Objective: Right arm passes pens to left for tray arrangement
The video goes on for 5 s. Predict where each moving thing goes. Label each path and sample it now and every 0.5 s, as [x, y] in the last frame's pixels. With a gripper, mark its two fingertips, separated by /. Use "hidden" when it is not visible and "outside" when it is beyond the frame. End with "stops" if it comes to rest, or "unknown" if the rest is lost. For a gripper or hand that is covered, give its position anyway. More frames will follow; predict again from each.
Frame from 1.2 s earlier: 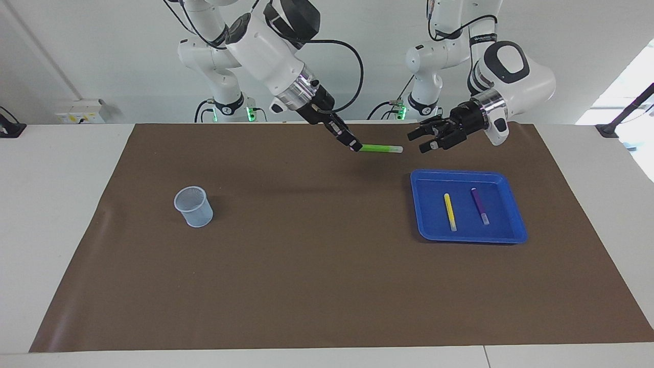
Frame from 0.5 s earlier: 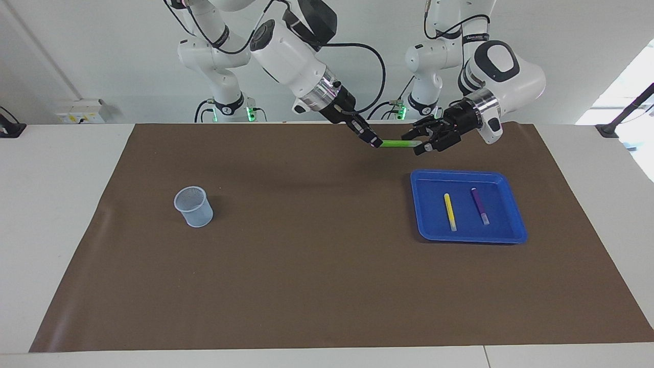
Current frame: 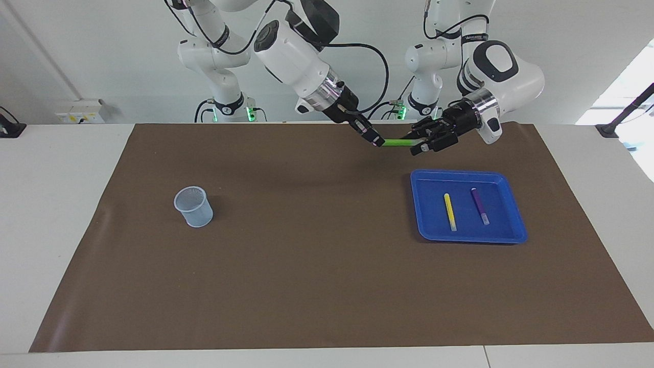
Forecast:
green pen: [402, 143] [402, 144] [400, 145] [400, 147] [404, 154] [418, 169] [455, 189] [472, 192] [466, 192] stops
robot's left gripper: [414, 152]/[403, 143] [408, 151]/[403, 147] [406, 151]/[404, 148] [407, 152]/[405, 149] [415, 159]/[412, 156] [431, 182]/[431, 179] [465, 196]/[468, 194] [483, 203]/[487, 201] [469, 201]/[474, 200] [466, 201]/[471, 199] [462, 203]/[474, 200]
robot's right gripper: [379, 141]/[382, 144] [379, 142]/[382, 145] [379, 142]/[382, 146] [352, 150]/[364, 162] [278, 158]/[301, 165] [201, 176]/[231, 179] [151, 170]/[186, 173] [134, 151]/[170, 153] [133, 135]/[169, 138] stops

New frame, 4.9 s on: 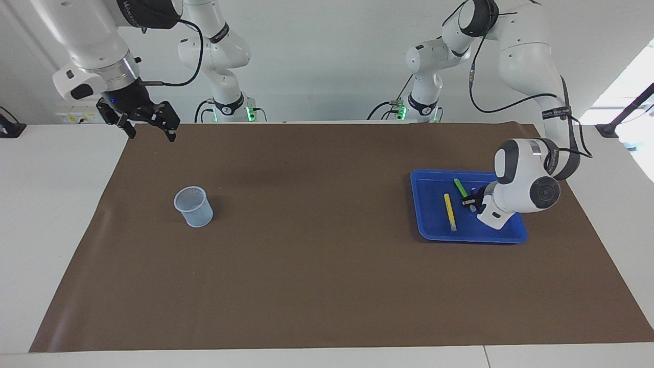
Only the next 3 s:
robot's left gripper: [465, 202]/[471, 200] [458, 205]/[482, 199] [463, 198]/[488, 192] [481, 172]/[509, 165] [487, 138]/[518, 131] [482, 125]/[513, 120] [482, 123]/[513, 118]

